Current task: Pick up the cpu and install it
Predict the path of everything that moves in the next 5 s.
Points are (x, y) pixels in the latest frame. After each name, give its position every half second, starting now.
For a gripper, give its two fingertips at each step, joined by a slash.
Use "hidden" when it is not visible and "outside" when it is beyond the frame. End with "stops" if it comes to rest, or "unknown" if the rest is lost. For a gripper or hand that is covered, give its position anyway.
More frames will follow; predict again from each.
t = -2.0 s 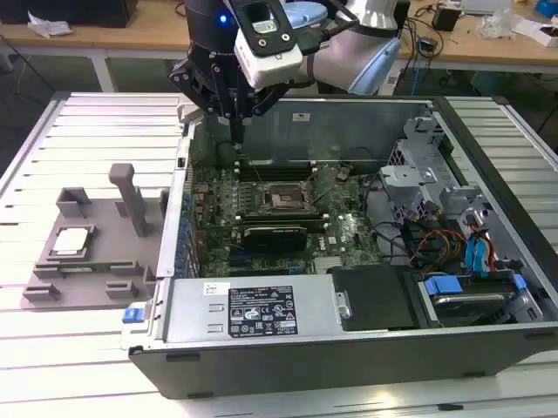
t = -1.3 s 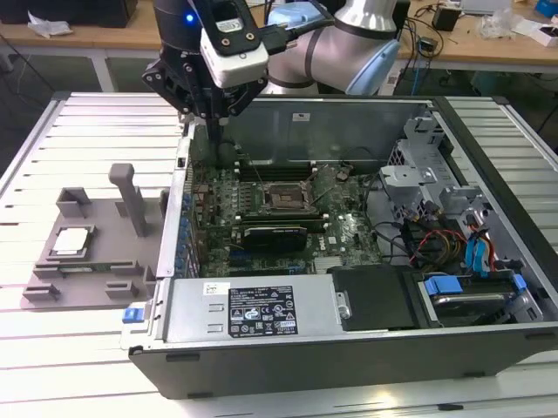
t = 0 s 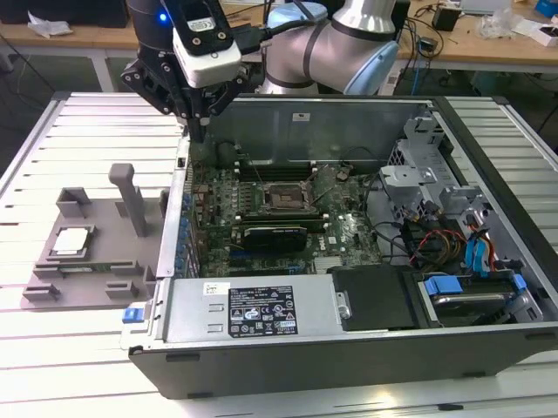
gripper: (201, 143)/(200, 143) (191, 143)/(190, 143) (184, 143)/(183, 143) (175, 143)/(175, 143) (170, 144)/(169, 144) (165, 144)/(164, 144) (159, 144)/(158, 144) (151, 144)/(150, 144) (144, 144)/(144, 144) (138, 144)/(137, 144) (128, 144)/(127, 144)

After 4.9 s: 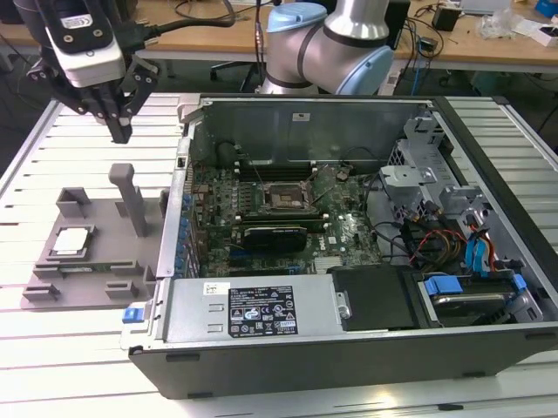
gripper: (129, 144)/(128, 144) (121, 144)/(121, 144) (114, 144)/(113, 144) (105, 144)/(105, 144) (95, 144)/(95, 144) (82, 144)/(82, 144) (74, 144)/(74, 144) (69, 144)/(68, 144) (62, 144)/(61, 144) (56, 144)/(55, 144) (48, 144)/(47, 144)

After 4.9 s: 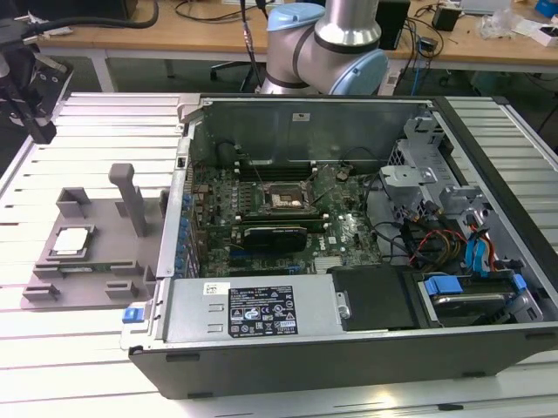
gripper: (50, 144)/(49, 144) (39, 144)/(39, 144) (30, 144)/(30, 144) (21, 144)/(20, 144) (10, 144)/(9, 144) outside outside outside outside outside (15, 144)/outside

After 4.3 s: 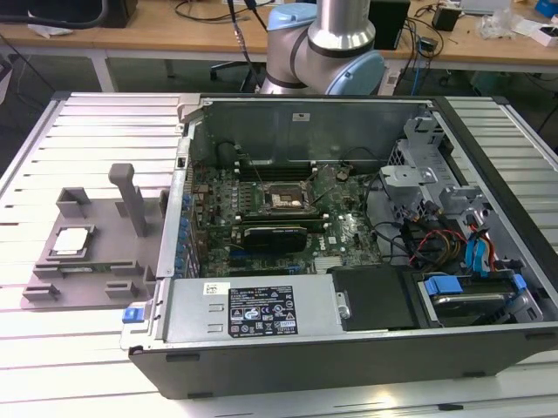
gripper: outside (10, 145)/outside (14, 145)/outside (12, 148)/outside (13, 148)/outside (15, 147)/outside (17, 150)/outside (18, 152)/outside (19, 153)/outside stops

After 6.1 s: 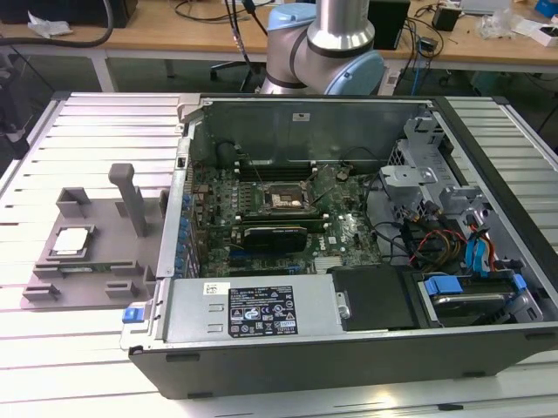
gripper: (24, 160)/outside (24, 161)/outside (25, 163)/outside (26, 164)/outside (27, 165)/outside (27, 166)/outside (28, 167)/outside (29, 168)/outside stops

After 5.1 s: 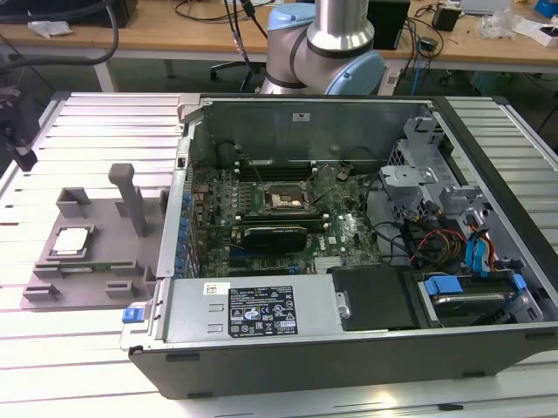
gripper: (31, 172)/outside (32, 173)/outside (34, 176)/outside (35, 177)/outside (35, 178)/outside (36, 179)/outside (37, 180)/outside (37, 181)/outside stops

